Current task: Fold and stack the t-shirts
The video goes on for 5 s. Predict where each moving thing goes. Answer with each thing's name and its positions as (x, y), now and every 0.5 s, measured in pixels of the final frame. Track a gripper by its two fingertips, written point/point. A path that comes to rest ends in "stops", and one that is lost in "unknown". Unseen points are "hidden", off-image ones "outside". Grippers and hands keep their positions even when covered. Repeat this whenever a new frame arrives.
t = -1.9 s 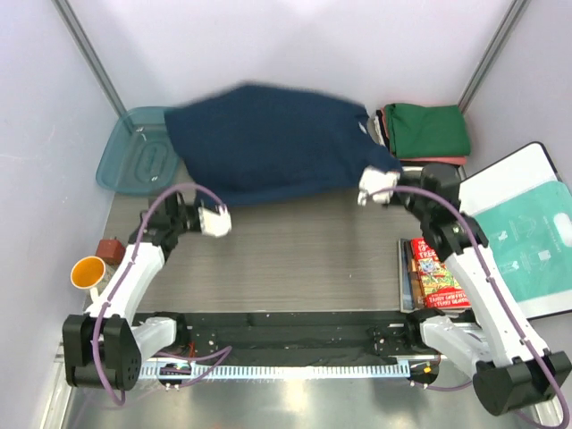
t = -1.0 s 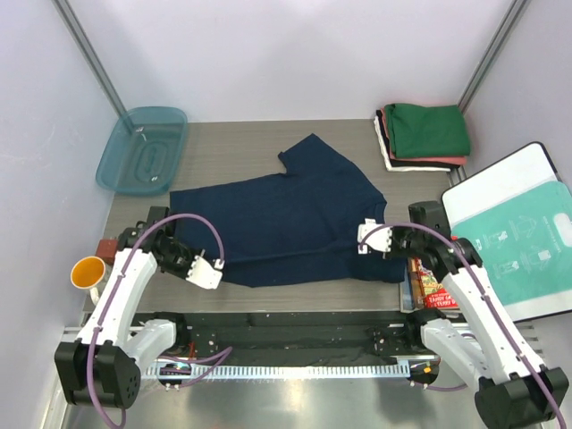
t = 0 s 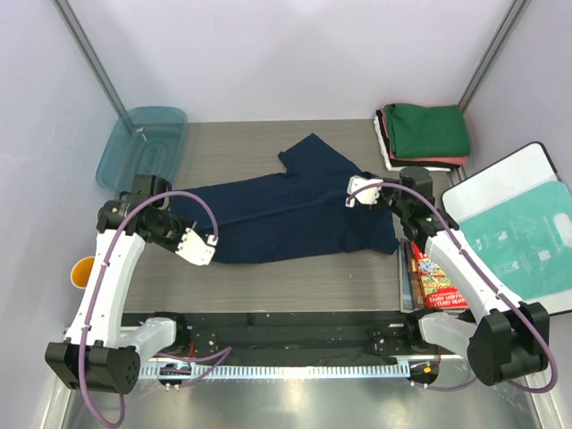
navy t-shirt: (293, 210) (284, 179) (307, 146) (296, 157) (280, 185) (305, 97) (303, 61) (296, 159) (307, 190) (302, 197) (298, 207)
left gripper: (170, 235)/(173, 236) (173, 152)/(177, 153) (157, 126)/(161, 126) (135, 104)/(140, 104) (161, 107)/(165, 107) (157, 57)/(161, 57) (167, 88)/(171, 88) (204, 203)/(208, 203) (196, 230)/(199, 230) (183, 243)/(192, 244) (172, 259)/(193, 262)
right gripper: (380, 198)/(383, 198) (384, 125)/(387, 126) (423, 103)/(427, 103) (456, 79)/(460, 79) (412, 94)/(416, 94) (428, 54)/(432, 54) (426, 90)/(430, 90) (387, 218)/(391, 218) (393, 246)/(397, 246) (394, 254)/(398, 258) (397, 266)/(403, 277)

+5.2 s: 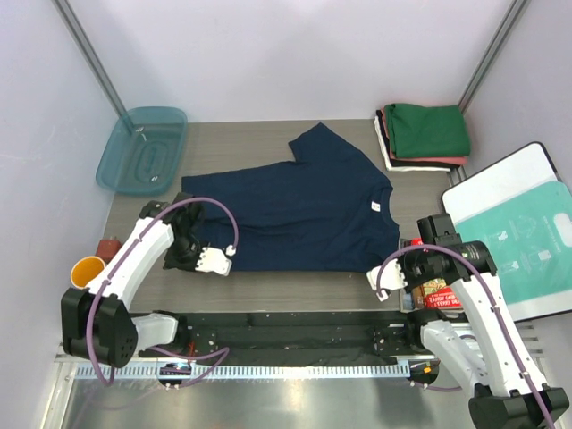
navy t-shirt: (297, 211) (294, 223) (293, 225) (293, 225) (293, 222) (292, 212) (291, 202) stops
left gripper: (167, 266)/(193, 270) (166, 258)/(200, 263) (176, 204)/(208, 205) (188, 193)/(218, 193) (197, 184)/(220, 184) (210, 179)/(214, 179) (217, 161)/(225, 161) (182, 163)/(209, 167) (173, 256)/(202, 263) (172, 268)/(200, 277) (172, 269)/(200, 278)
right gripper: (399, 271)/(405, 286) (394, 263)/(406, 296) (375, 191)/(387, 208) (352, 164)/(369, 173) (342, 153)/(353, 159) (341, 144)/(344, 146) (345, 151)/(352, 157) (353, 144)/(374, 153) (367, 231)/(394, 239) (380, 215)/(403, 234) (379, 217)/(401, 240)

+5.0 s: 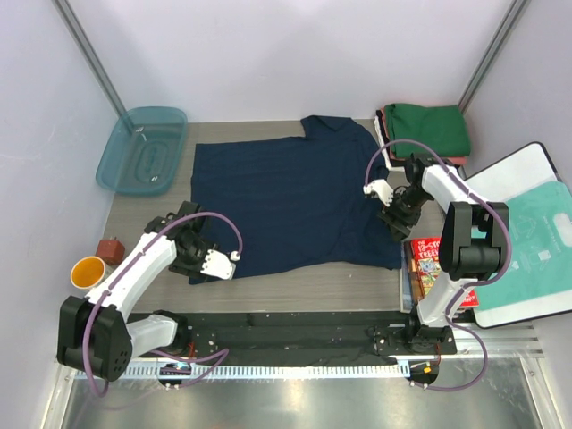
left gripper: (172, 269)/(200, 278) (172, 269)/(200, 278) (172, 269)/(200, 278) (173, 272)/(203, 280) (176, 282)/(212, 287) (189, 289)/(224, 286) (189, 290)/(222, 288) (191, 278)/(196, 278) (186, 276)/(190, 276) (179, 280)/(183, 280) (180, 266)/(184, 266)
right gripper: (379, 217)/(401, 240) (377, 223)/(398, 247) (390, 239)/(395, 243) (391, 223)/(395, 225) (390, 214)/(394, 216) (388, 213)/(391, 215) (386, 210)/(390, 212) (386, 210)/(390, 212) (384, 210)/(388, 211) (379, 195)/(383, 196) (376, 183)/(380, 184)

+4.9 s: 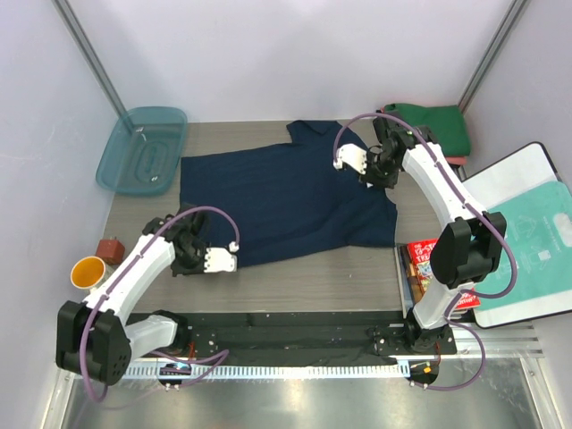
left gripper: (180, 270)/(184, 270) (180, 258)/(184, 258) (180, 246)/(184, 246) (180, 240)/(185, 240) (181, 237)/(185, 237) (181, 235)/(186, 235) (180, 233)/(187, 233) (172, 239)/(199, 234) (170, 242)/(205, 235) (177, 252)/(212, 243) (181, 259)/(216, 250)
right gripper: (377, 185)/(381, 186) (374, 178)/(377, 178) (370, 170)/(374, 171) (367, 166)/(370, 167) (362, 165)/(366, 166) (357, 164)/(362, 165) (352, 163)/(359, 165) (340, 170)/(362, 177) (344, 185)/(371, 195) (349, 201)/(376, 213) (349, 206)/(377, 220)

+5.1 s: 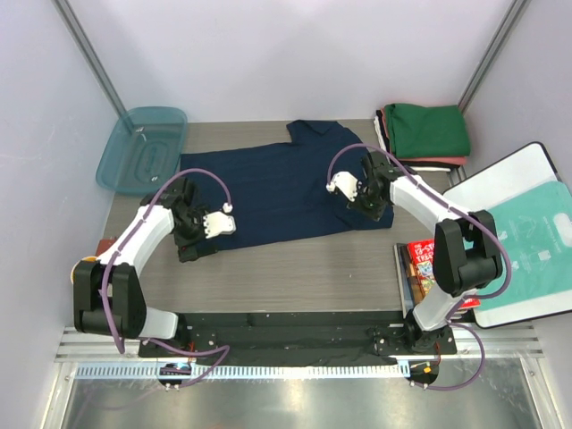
left gripper: (181, 260)/(216, 250) (183, 259)/(217, 248) (187, 237)/(193, 236) (185, 239)/(191, 239) (184, 242)/(189, 242) (181, 245)/(195, 244) (174, 247)/(210, 241) (180, 234)/(215, 228) (182, 229)/(215, 219) (183, 226)/(215, 215) (183, 224)/(215, 214)
right gripper: (349, 206)/(377, 220) (356, 203)/(377, 217) (368, 209)/(375, 215) (369, 211)/(377, 216) (370, 212)/(379, 217) (364, 208)/(388, 220) (360, 185)/(383, 199) (317, 163)/(340, 178) (311, 169)/(332, 183) (308, 174)/(328, 188) (308, 177)/(327, 191)

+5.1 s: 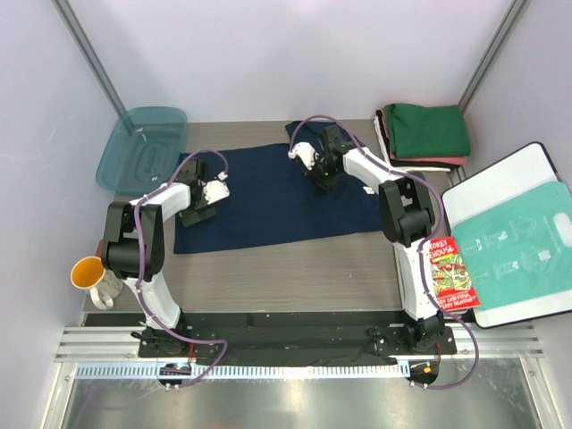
right gripper: (308, 178)/(327, 191) (316, 184)/(325, 190) (317, 185)/(321, 187) (314, 176)/(317, 177) (312, 183)/(316, 185) (310, 189)/(314, 192) (310, 190)/(314, 192) (309, 188)/(313, 191) (309, 185)/(314, 187) (312, 183)/(316, 185) (314, 183)/(318, 185)

